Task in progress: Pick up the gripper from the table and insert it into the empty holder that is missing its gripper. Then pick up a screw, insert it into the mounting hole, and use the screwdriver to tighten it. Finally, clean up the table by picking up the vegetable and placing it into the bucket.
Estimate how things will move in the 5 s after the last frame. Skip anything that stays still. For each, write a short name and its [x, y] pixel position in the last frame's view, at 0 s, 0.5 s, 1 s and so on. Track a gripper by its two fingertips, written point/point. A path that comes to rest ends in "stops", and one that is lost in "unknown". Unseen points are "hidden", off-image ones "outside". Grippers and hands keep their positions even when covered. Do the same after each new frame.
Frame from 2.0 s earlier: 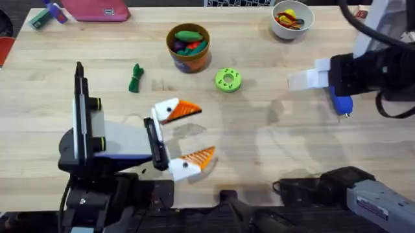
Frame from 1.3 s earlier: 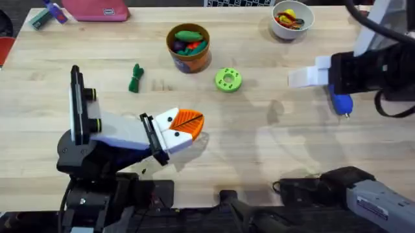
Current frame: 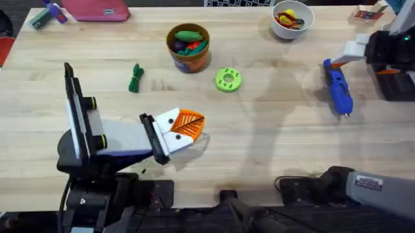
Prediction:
blue electric screwdriver: [338, 87] [338, 87] [338, 87] [334, 86] [338, 51] [337, 19] [329, 3] [250, 8] [209, 21] [182, 39] [171, 42]
right gripper: [331, 65]/[377, 72] [314, 77]/[351, 80] [313, 82]/[346, 80] [320, 78]/[342, 80] [330, 39]/[348, 41] outside outside outside [205, 0]/[214, 0] [169, 21]/[188, 1] [158, 35]/[175, 11]

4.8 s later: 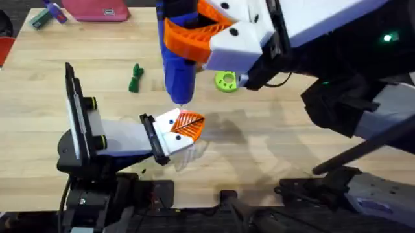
blue electric screwdriver: [178, 39] [161, 47] [152, 56] [150, 57] [150, 61] [147, 62] [131, 44] [148, 38] [223, 43] [281, 61] [297, 82]
right gripper: [165, 25]/[183, 3] [147, 52]/[162, 23] [140, 67]/[154, 36] [139, 67]/[153, 36] [138, 69]/[151, 39] [137, 69]/[149, 40] [114, 52]/[128, 17] [130, 39]/[143, 12] [209, 43]/[221, 22] [265, 68]/[273, 48] [282, 92]/[284, 75]

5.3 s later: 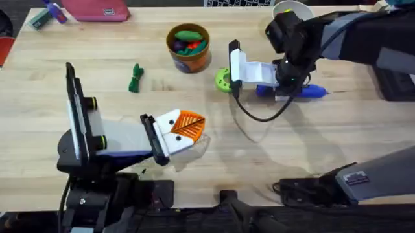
green toy vegetable bundle: [136, 78] [136, 78] [136, 78] [136, 78] [136, 78] [136, 78] [136, 78] [134, 78] [132, 67] [137, 22] [180, 27]
left gripper: [204, 118]/[205, 119] [202, 114]/[207, 125] [198, 104]/[212, 133] [164, 89]/[193, 113] [121, 68]/[164, 79] [107, 61]/[145, 66] [111, 67]/[138, 70] [119, 74]/[138, 78] [124, 68]/[137, 73] [131, 22]/[142, 27] [175, 27]/[185, 31]
right gripper: [283, 99]/[283, 83] [285, 102]/[282, 62] [281, 83]/[298, 55] [300, 72]/[342, 63] [316, 79]/[368, 77] [310, 85]/[360, 83] stops

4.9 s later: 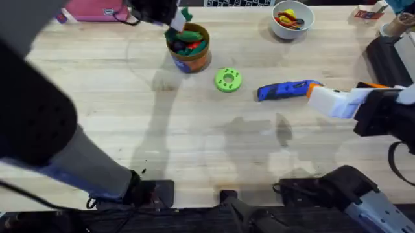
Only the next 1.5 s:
green toy vegetable bundle: [178, 24] [187, 41] [190, 43] [192, 45]
left gripper: [172, 24]/[183, 28] [184, 37]/[195, 42] [169, 20]/[193, 30] [158, 6]/[192, 20]

